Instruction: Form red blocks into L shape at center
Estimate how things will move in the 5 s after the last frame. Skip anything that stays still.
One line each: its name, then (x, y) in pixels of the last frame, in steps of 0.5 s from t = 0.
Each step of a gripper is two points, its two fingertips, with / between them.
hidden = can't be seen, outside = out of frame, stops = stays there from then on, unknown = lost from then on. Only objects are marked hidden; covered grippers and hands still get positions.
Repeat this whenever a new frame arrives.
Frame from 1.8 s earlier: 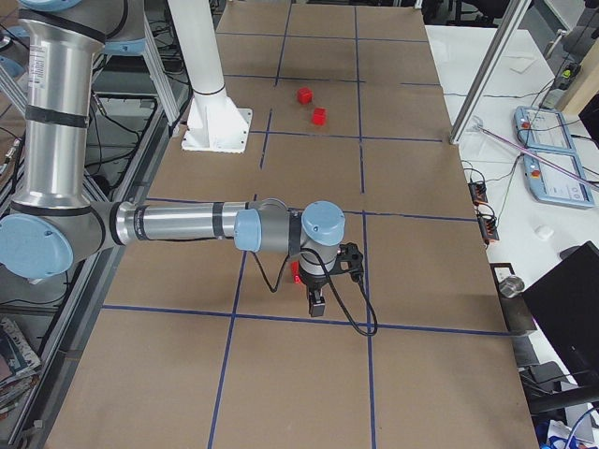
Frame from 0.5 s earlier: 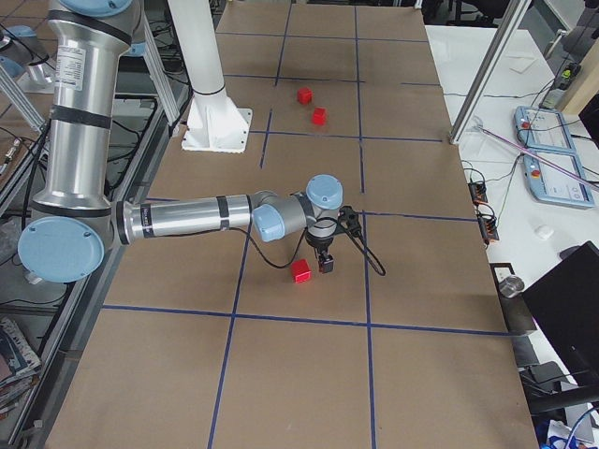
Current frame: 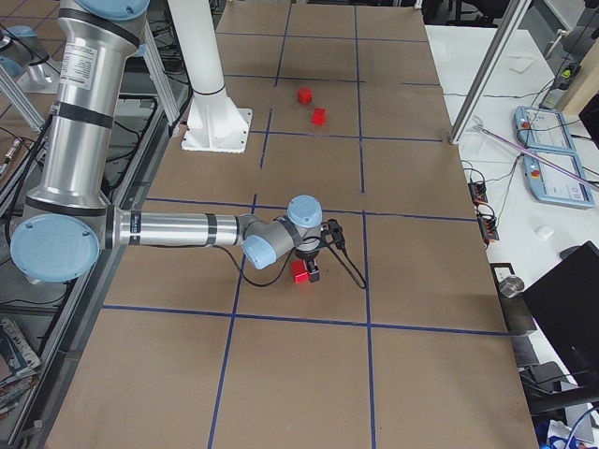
red block: (300, 271) (300, 271) (305, 266) (317, 250) (329, 234) (333, 198) (332, 152) (324, 139) (318, 133) (314, 129) (314, 129)
robot's right gripper: (303, 252)/(312, 277) (299, 256)/(307, 280) (294, 264)/(302, 286) (296, 268)/(301, 281) (317, 240)/(322, 253) (336, 191)/(338, 203) (328, 152)/(328, 162) (320, 131)/(319, 140) (312, 127)/(311, 136) stops

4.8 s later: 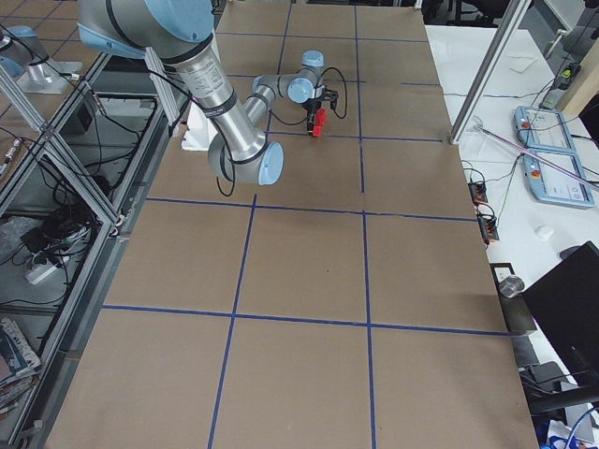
robot's left gripper: outside/(314, 5) outside/(314, 5) outside/(314, 5) outside/(315, 5) outside/(317, 4) outside/(334, 2) (346, 5)/(341, 12) (346, 27)/(339, 33) (340, 53)/(334, 59) (327, 86)/(323, 96) (323, 102)/(320, 113)
robot's right gripper: (311, 127)/(310, 135) (311, 128)/(310, 136) (311, 128)/(310, 137) (313, 121)/(312, 134) (332, 107)/(331, 123) (364, 132)/(367, 150) (367, 189)/(377, 211) (330, 255)/(342, 283) (302, 287)/(310, 319) stops

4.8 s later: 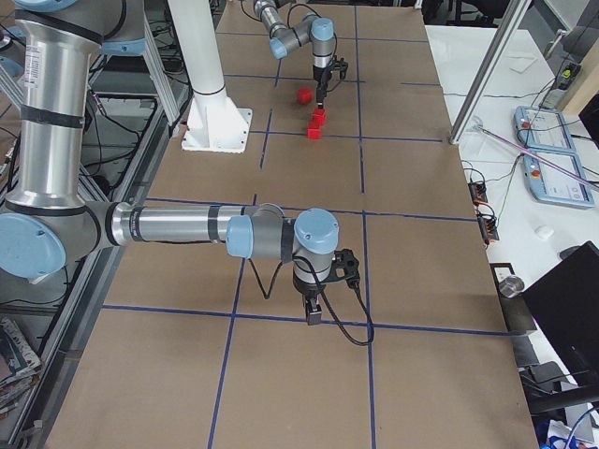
red block: (318, 116) (319, 116) (319, 117) (324, 115) (330, 112) (329, 121) (328, 129) (326, 130) stops
robot's left gripper: (323, 99)/(320, 110) (321, 106)/(318, 117) (320, 114)/(317, 125) (320, 118)/(318, 125) (330, 115)/(329, 122) (333, 124)/(333, 132) (327, 129)/(327, 136) (323, 131)/(323, 138) stops

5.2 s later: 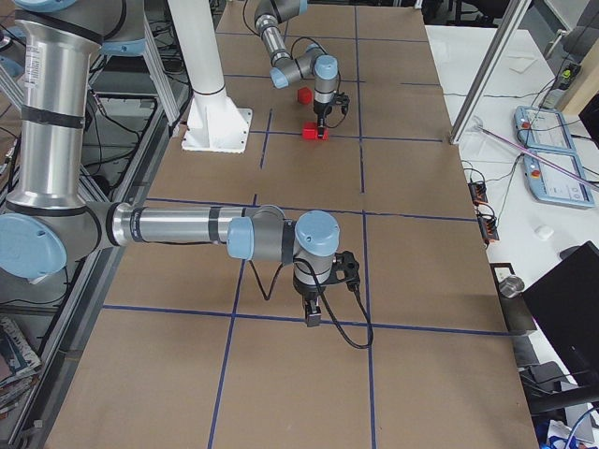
robot's left gripper: (320, 132)/(320, 140) (320, 132)/(319, 140) (323, 125)/(323, 138) (328, 111)/(328, 123) (323, 89)/(319, 98) (320, 84)/(310, 92) (315, 90)/(301, 97) (312, 91)/(298, 98) (312, 92)/(298, 99) (311, 95)/(297, 102) (308, 99)/(298, 104)

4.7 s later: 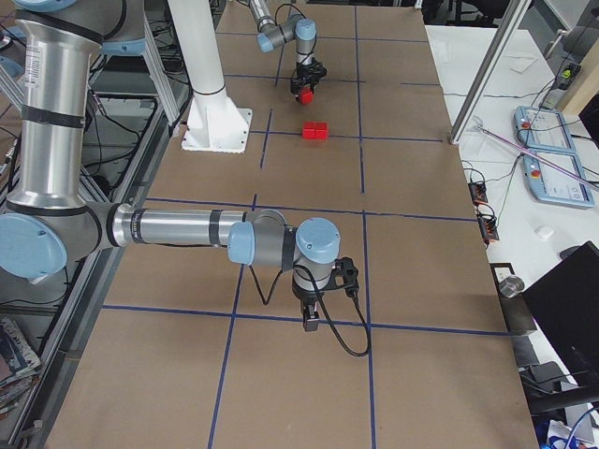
red block: (304, 95) (309, 91) (314, 86) (318, 81) (319, 87) (321, 96) (322, 106) (323, 116) (323, 121) stops
robot's left gripper: (310, 96)/(297, 103) (308, 99)/(299, 103) (319, 86)/(313, 92) (317, 83)/(320, 90) (312, 89)/(322, 92) (314, 99)/(326, 99) (316, 114)/(328, 114) (317, 124)/(329, 124) stops

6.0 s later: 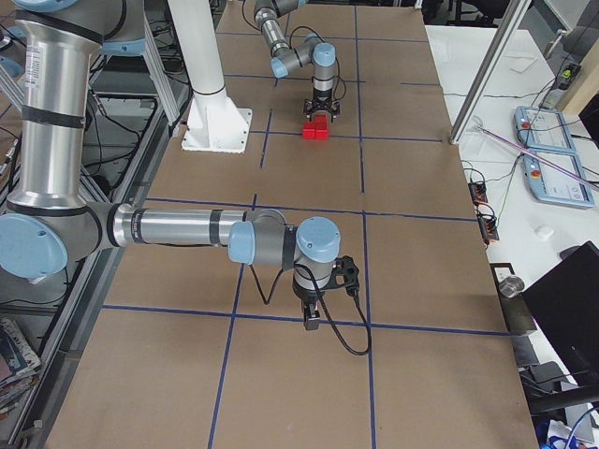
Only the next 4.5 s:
robot's left gripper: (311, 124)/(330, 124) (308, 108)/(328, 110) (306, 82)/(323, 88) (319, 56)/(324, 66) (330, 22)/(328, 32) (327, 2)/(324, 9) stops

